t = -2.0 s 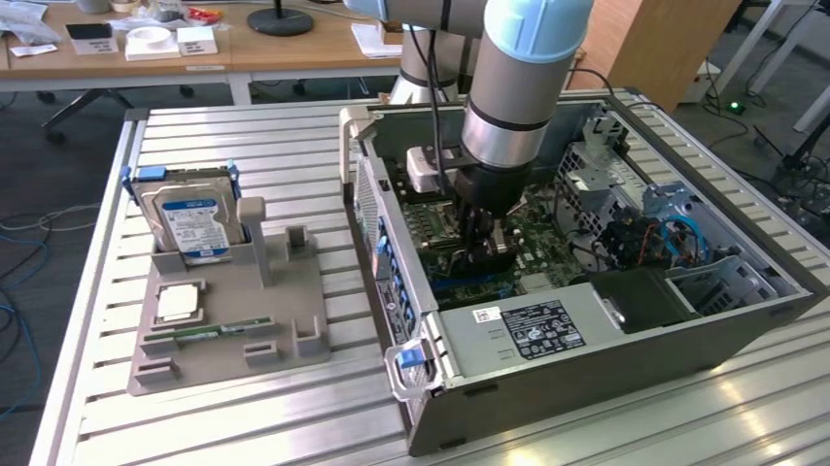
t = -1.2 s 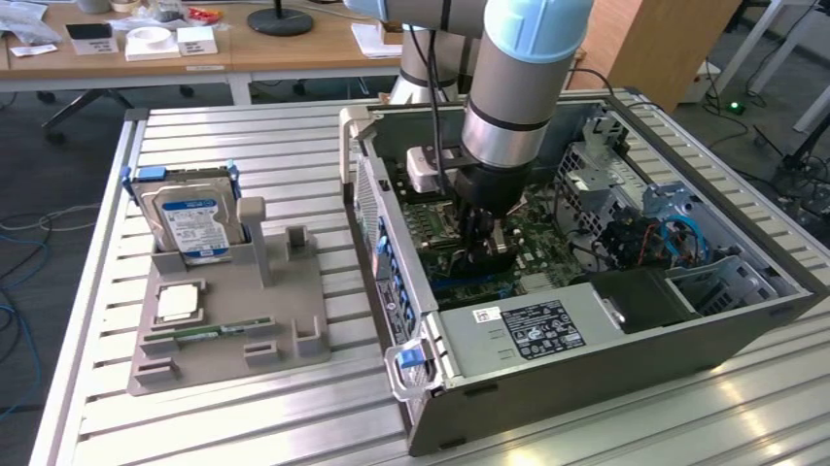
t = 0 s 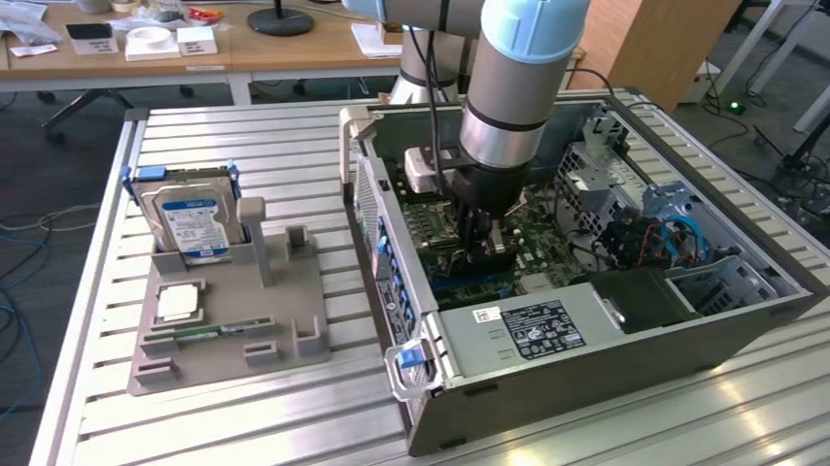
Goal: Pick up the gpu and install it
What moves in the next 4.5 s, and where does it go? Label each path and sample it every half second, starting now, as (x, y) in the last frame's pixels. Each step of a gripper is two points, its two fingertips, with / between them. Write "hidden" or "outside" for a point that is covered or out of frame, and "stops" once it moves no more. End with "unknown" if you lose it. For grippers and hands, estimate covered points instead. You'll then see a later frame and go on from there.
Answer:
gripper: (461, 258)/(465, 268) (461, 258)/(465, 268) (461, 258)/(465, 268) (461, 258)/(465, 269) (459, 252)/(467, 274) (458, 248)/(469, 277) (458, 248)/(469, 276) (459, 244)/(471, 272) (461, 238)/(472, 267) (462, 231)/(474, 260)

